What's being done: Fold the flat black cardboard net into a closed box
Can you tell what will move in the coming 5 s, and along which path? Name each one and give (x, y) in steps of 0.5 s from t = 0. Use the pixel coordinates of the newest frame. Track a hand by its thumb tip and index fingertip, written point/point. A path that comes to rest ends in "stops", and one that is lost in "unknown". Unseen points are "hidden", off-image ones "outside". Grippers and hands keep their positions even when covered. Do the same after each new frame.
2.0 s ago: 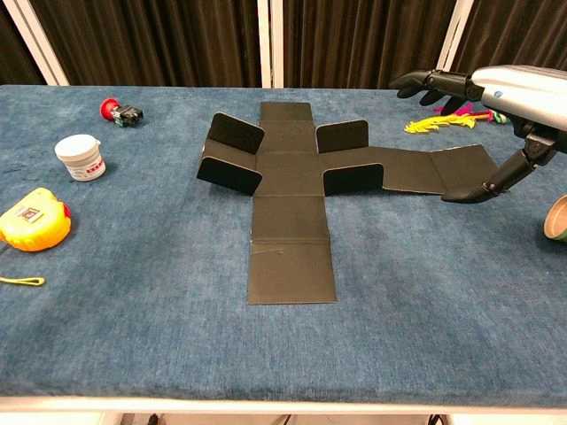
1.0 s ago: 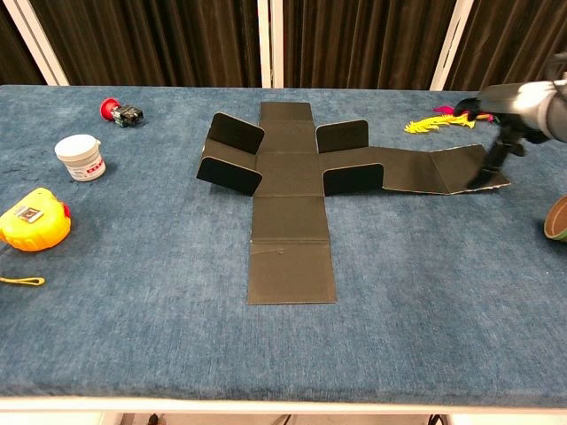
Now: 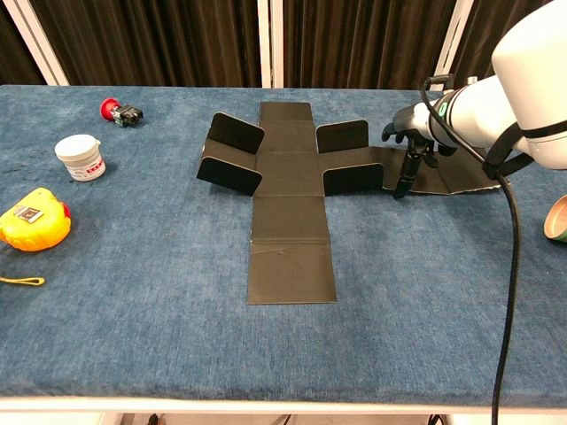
black cardboard box: (306, 184) (306, 184) (305, 188) (301, 192) (297, 192) (295, 195) (295, 205) (288, 199) (283, 198) (274, 195) (265, 191)
left robot hand: outside outside outside (44, 193)/(78, 110) (142, 197)/(168, 110) (188, 189)/(211, 102) (227, 192)/(236, 107) (232, 203)/(243, 130) (235, 219)/(246, 150) (236, 232)/(240, 166) (232, 238)/(230, 175)
right robot hand: (396, 197)/(384, 139) (395, 199)/(381, 144) (395, 198)/(378, 144) (392, 194)/(371, 139) (388, 194)/(365, 137) (383, 192)/(355, 133) (374, 174)/(321, 120) (354, 161)/(280, 122) (331, 157)/(245, 129) (312, 160)/(224, 130) (304, 161)/(210, 120)

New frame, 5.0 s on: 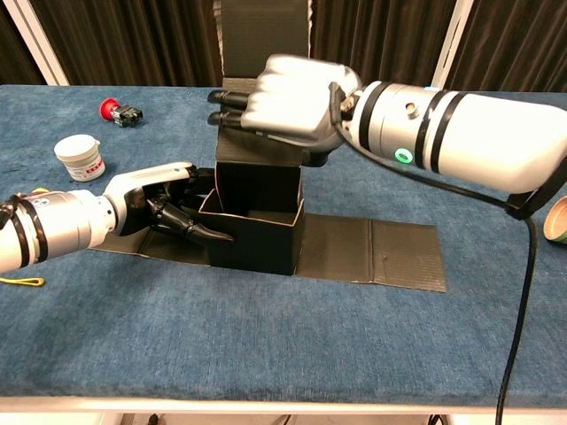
black cardboard box: (265, 191) (248, 181) (200, 112) (133, 27) (200, 37) (214, 76) (219, 102) (228, 131) (252, 181) (256, 192) (256, 195)
left robot hand: (232, 238)/(230, 175) (220, 224)/(214, 164) (174, 136)/(152, 103) (113, 21)/(93, 19) (175, 34)/(152, 32) (190, 90)/(170, 67) (196, 121)/(179, 88) (204, 158)/(192, 111) (231, 217)/(226, 156) (236, 233)/(233, 168) (240, 228)/(232, 172)
right robot hand: (304, 161)/(210, 120) (311, 137)/(242, 73) (357, 59)/(377, 2) (546, 46)/(563, 2) (365, 88)/(338, 7) (299, 62)/(266, 2) (283, 91)/(239, 21) (296, 138)/(255, 86) (321, 187)/(287, 157) (313, 209)/(278, 183) (312, 215)/(277, 190)

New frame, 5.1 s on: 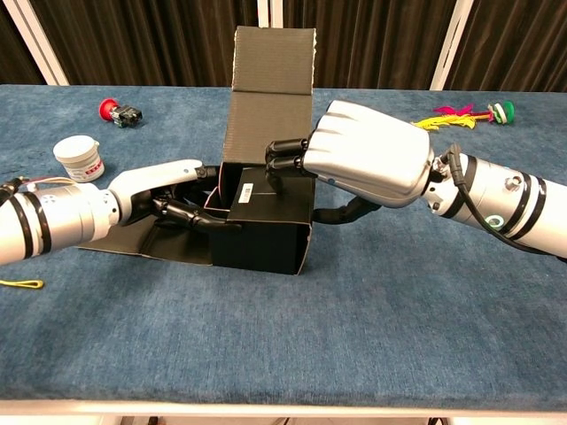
black cardboard box: (256, 196) (254, 197) (252, 198) (243, 201) (240, 199) (241, 199) (244, 197) (248, 187) (253, 187) (253, 187) (249, 179)
left robot hand: (241, 227)/(232, 173) (233, 214)/(232, 174) (228, 209)/(232, 174) (227, 192)/(221, 172) (227, 190)/(218, 171) (233, 191)/(219, 168) (234, 188)/(219, 167) (234, 189)/(220, 159) (227, 188)/(227, 139) (173, 149)/(180, 87) (125, 127)/(134, 65)
right robot hand: (312, 215)/(277, 190) (310, 219)/(271, 192) (306, 224)/(259, 192) (318, 239)/(269, 211) (310, 243)/(262, 211) (313, 239)/(267, 207) (310, 239)/(271, 211) (319, 220)/(275, 180) (354, 212)/(288, 118) (378, 249)/(359, 147) (301, 253)/(321, 165)

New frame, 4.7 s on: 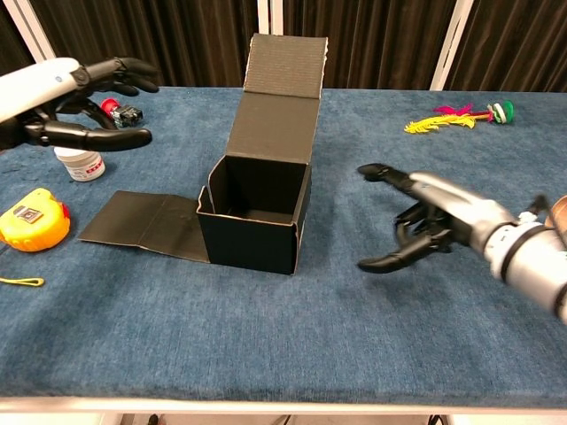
black cardboard box: (253, 187) (246, 174) (246, 162) (245, 152) (245, 115) (262, 77) (290, 97) (290, 125) (288, 145) (288, 160) (292, 168)
left robot hand: (151, 136)/(158, 73) (108, 121)/(119, 60) (105, 122)/(118, 61) (100, 127)/(114, 65) (93, 167)/(107, 110) (106, 196)/(124, 141) (152, 155)/(177, 94) (198, 157)/(227, 93) (220, 181)/(256, 116) (229, 204)/(266, 145) (238, 219)/(275, 170)
right robot hand: (359, 265)/(359, 170) (262, 245)/(296, 162) (271, 225)/(299, 149) (269, 205)/(296, 139) (258, 160)/(293, 109) (279, 111)/(323, 73) (310, 134)/(354, 91) (305, 174)/(342, 120) (302, 196)/(330, 134) (309, 210)/(328, 142) (318, 218)/(331, 145)

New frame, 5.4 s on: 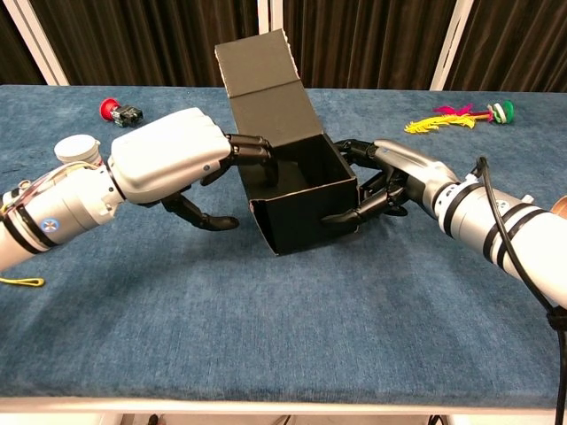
black cardboard box: (292, 169) (294, 169) (291, 168) (273, 166) (264, 169) (265, 169) (265, 169) (266, 169) (269, 169) (271, 167) (274, 161)
left robot hand: (237, 223)/(273, 182) (236, 240)/(272, 197) (235, 235)/(272, 196) (219, 220)/(261, 166) (174, 194)/(213, 125) (130, 193)/(157, 112) (146, 225)/(162, 143) (206, 232)/(206, 157) (245, 226)/(232, 154) (254, 228)/(234, 160) (257, 210)/(236, 152)
right robot hand: (322, 220)/(331, 145) (327, 224)/(336, 149) (322, 221)/(332, 146) (325, 204)/(332, 140) (324, 221)/(326, 158) (339, 228)/(336, 155) (408, 148)/(396, 84) (478, 68)/(461, 31) (503, 77)/(487, 42) (504, 85)/(490, 51) (478, 127)/(467, 83)

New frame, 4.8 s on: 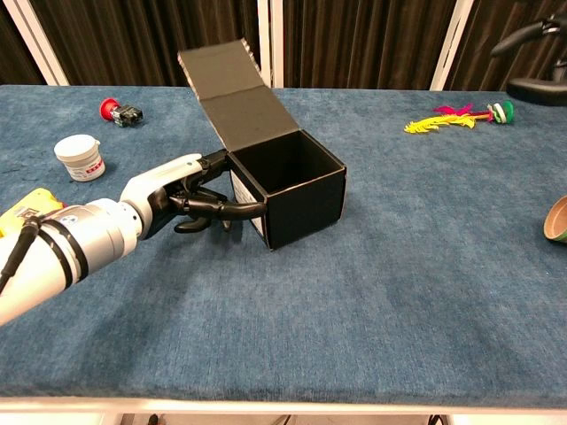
black cardboard box: (273, 164) (275, 157) (275, 157) (274, 158) (264, 154) (281, 134) (300, 147) (268, 181) (264, 179) (270, 179) (277, 171)
left robot hand: (265, 209)/(236, 157) (245, 212)/(237, 144) (254, 216)/(240, 149) (260, 212)/(241, 148) (243, 209)/(230, 143) (248, 195)/(242, 114) (262, 199)/(263, 117) (225, 202)/(240, 135) (206, 198)/(217, 131) (147, 201)/(154, 124) (105, 183)/(112, 104)
right robot hand: (508, 87)/(493, 53) (432, 187)/(428, 127) (356, 212)/(353, 157) (326, 225)/(325, 167) (356, 200)/(353, 137) (384, 102)/(388, 49) (311, 77)/(304, 26) (243, 140)/(244, 77) (248, 153)/(240, 85) (261, 173)/(248, 110) (276, 178)/(266, 145)

